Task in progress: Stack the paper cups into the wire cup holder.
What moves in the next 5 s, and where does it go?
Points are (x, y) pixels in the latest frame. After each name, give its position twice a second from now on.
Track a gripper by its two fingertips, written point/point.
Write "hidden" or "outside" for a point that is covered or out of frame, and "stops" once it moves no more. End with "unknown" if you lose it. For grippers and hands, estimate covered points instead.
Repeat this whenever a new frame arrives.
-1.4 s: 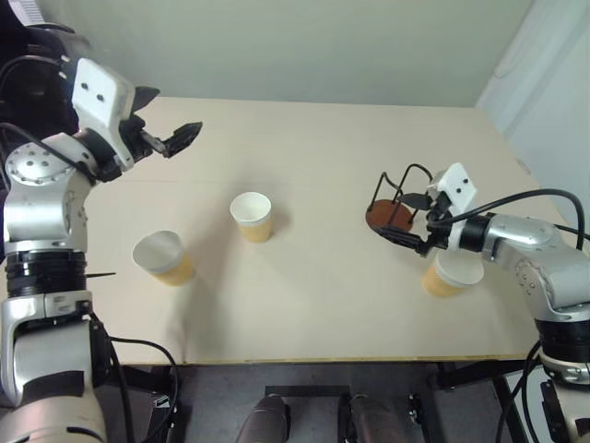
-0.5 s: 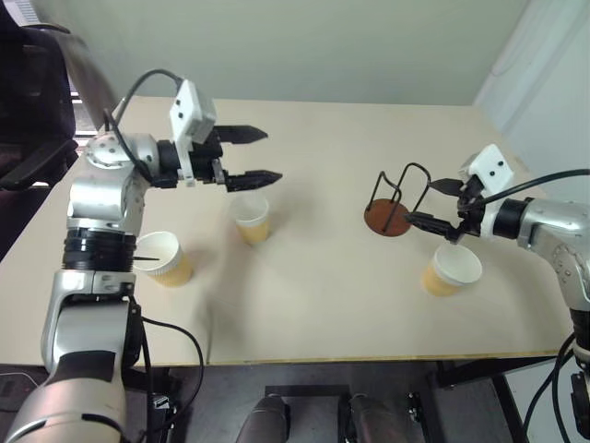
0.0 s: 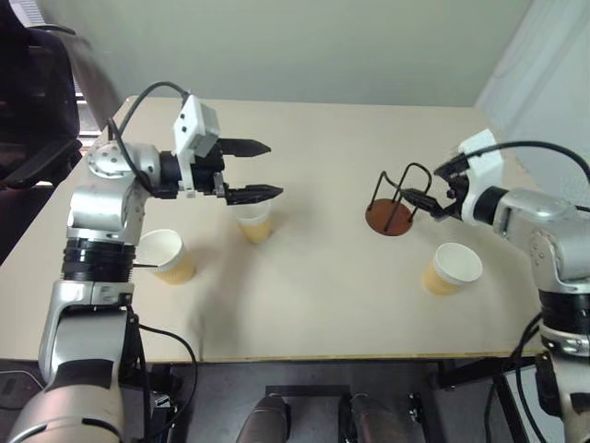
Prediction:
wire cup holder with wooden base: (395, 203) (395, 203) (395, 203) (385, 208) (362, 220) (339, 233) (324, 244) stops
left gripper: (271, 150)/(284, 190) (270, 153)/(280, 193) (268, 156)/(276, 196) (266, 157)/(272, 197) (265, 156)/(271, 196) (264, 155)/(270, 195) (264, 153)/(271, 193) (264, 151)/(272, 191) (265, 169)/(268, 209) (260, 172)/(262, 213) (260, 173)/(260, 215)
right gripper: (433, 173)/(400, 191) (417, 176)/(391, 196) (401, 180)/(382, 201) (378, 190)/(372, 208) (356, 210)/(352, 221) (334, 229)/(331, 235) (321, 241)/(318, 247) (336, 226)/(328, 261) (383, 201)/(372, 239) (383, 179)/(372, 220) (385, 162)/(373, 204)

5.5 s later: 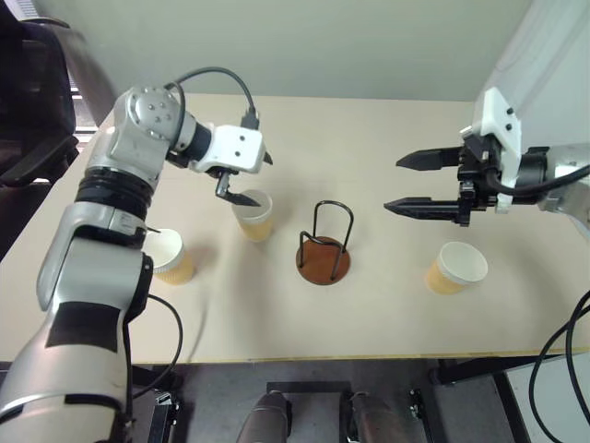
yellow paper cup: (254, 216) (254, 216) (254, 216) (254, 216) (256, 215) (257, 215) (254, 214) (297, 174) (350, 125) (344, 155) (342, 179)
left gripper: (273, 164)/(261, 205) (257, 173)/(244, 213) (263, 165)/(249, 205) (258, 174)/(240, 212) (256, 195)/(235, 230) (265, 204)/(245, 234) (258, 217)/(249, 229) (297, 186)/(290, 194) (348, 143)/(342, 150) (340, 173)/(333, 180) (336, 194)/(329, 201)
right gripper: (395, 164)/(383, 206) (399, 166)/(387, 206) (401, 167)/(389, 207) (403, 168)/(392, 207) (404, 168)/(392, 208) (403, 168)/(391, 208) (405, 174)/(394, 213) (422, 184)/(412, 222) (442, 194)/(433, 232) (454, 185)/(444, 224) (454, 187)/(445, 225)

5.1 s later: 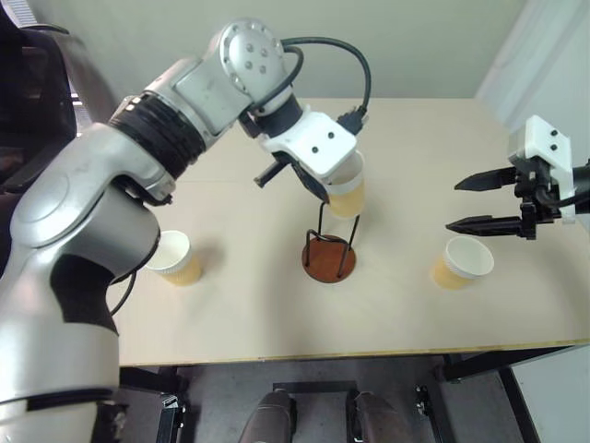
yellow paper cup: (342, 183) (338, 196) (342, 207) (334, 237) (332, 237) (330, 236) (329, 236) (328, 235) (326, 235) stops
yellow paper cup: (464, 265) (464, 265) (464, 265) (464, 265) (464, 265) (461, 263) (459, 260) (457, 258) (457, 257) (444, 224) (409, 165)
left gripper: (336, 197)/(329, 204) (331, 211)/(324, 217) (334, 215)/(327, 222) (338, 180)/(316, 214) (321, 146)/(301, 197) (312, 156)/(299, 207) (306, 164)/(299, 214) (305, 167)/(300, 217) (283, 170)/(281, 217) (246, 162)/(250, 204) (253, 158)/(256, 198)
right gripper: (454, 187)/(445, 226) (454, 189)/(445, 227) (452, 190)/(444, 228) (449, 192)/(440, 231) (443, 195)/(433, 233) (452, 217)/(444, 255) (466, 241)/(463, 282) (455, 252)/(456, 291) (457, 260)/(455, 274) (454, 229)/(443, 242) (422, 172)/(406, 190)

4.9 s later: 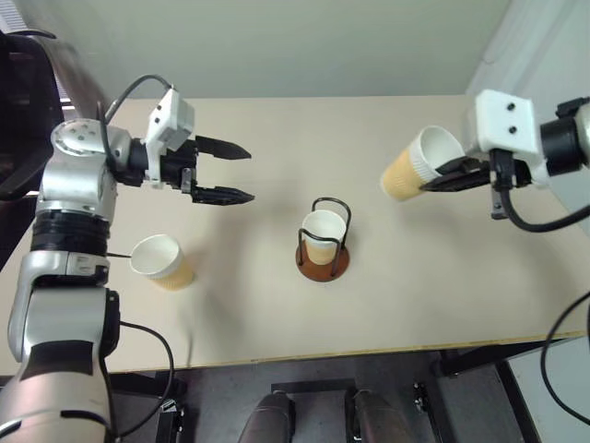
yellow paper cup: (422, 163) (358, 172) (331, 191) (334, 200) (334, 211) (324, 230) stops
left gripper: (252, 157)/(255, 197) (257, 161)/(260, 201) (258, 162)/(261, 201) (259, 163)/(261, 203) (261, 164)/(262, 205) (259, 168)/(261, 209) (243, 159)/(246, 201) (196, 166)/(187, 212) (171, 185)/(153, 230) (170, 207)/(149, 250) (175, 219)/(153, 261)
right gripper: (435, 171)/(419, 188) (370, 176)/(356, 196) (343, 196)/(331, 213) (345, 205)/(335, 221) (343, 209)/(335, 230) (324, 181)/(324, 234) (411, 119)/(394, 179) (423, 116)/(405, 175) (417, 123)/(402, 179) (405, 126)/(394, 182) (382, 133)/(379, 191)

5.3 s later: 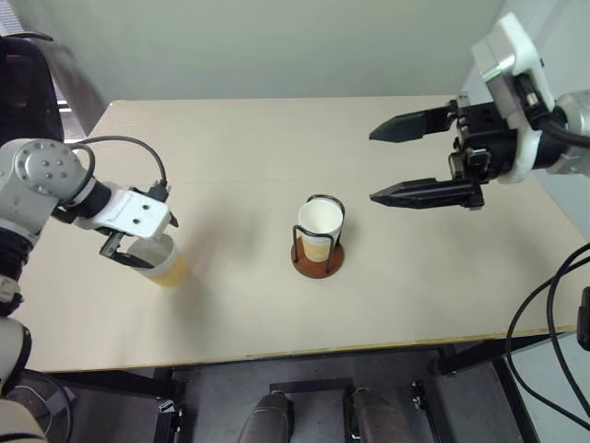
yellow paper cup: (320, 228) (320, 228) (320, 228) (320, 228) (321, 228) (323, 228) (325, 228) (331, 227) stops
yellow paper cup: (160, 261) (158, 261) (156, 261) (156, 259) (204, 220) (252, 181) (285, 163) (298, 176) (302, 181) (307, 184) (312, 191)
left gripper: (178, 227)/(155, 268) (177, 234)/(157, 262) (177, 242)/(162, 256) (178, 247)/(167, 249) (226, 209)/(215, 209) (274, 170)/(263, 169) (310, 152)/(298, 150) (323, 166)/(310, 163) (328, 171)/(314, 169) (332, 175)/(320, 173) (335, 182)/(323, 179)
right gripper: (369, 138)/(370, 197) (368, 135)/(368, 194) (367, 134)/(367, 192) (370, 129)/(369, 188) (394, 124)/(391, 182) (419, 118)/(413, 176) (435, 116)/(430, 174) (442, 113)/(436, 171) stops

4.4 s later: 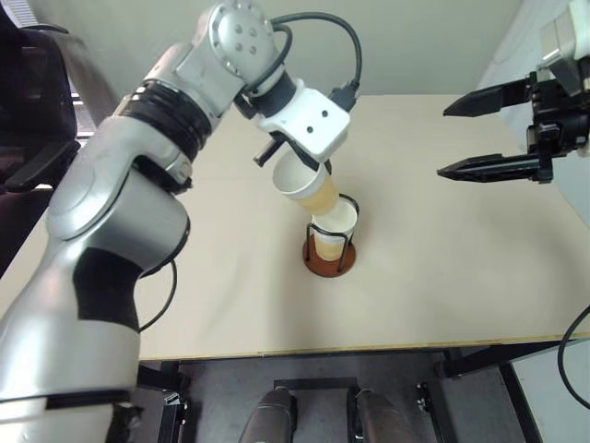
yellow paper cup: (306, 183) (311, 189) (315, 195) (319, 199) (324, 202) (320, 203) (321, 203) (322, 203) (325, 203) (332, 218) (328, 220)
left gripper: (331, 174)/(319, 172) (334, 180)/(323, 178) (334, 183)/(322, 184) (319, 170)/(305, 189) (304, 157)/(287, 194) (302, 137)/(283, 179) (316, 129)/(295, 174) (336, 145)/(312, 186) (371, 158)/(336, 195) (382, 143)/(355, 187) (307, 146)/(293, 190)
right gripper: (442, 113)/(437, 173) (442, 116)/(436, 175) (441, 119)/(435, 177) (439, 124)/(433, 181) (437, 129)/(431, 185) (447, 131)/(439, 188) (451, 127)/(442, 184) (453, 129)/(446, 186) (452, 133)/(446, 189) (452, 135)/(445, 191) (426, 145)/(422, 198)

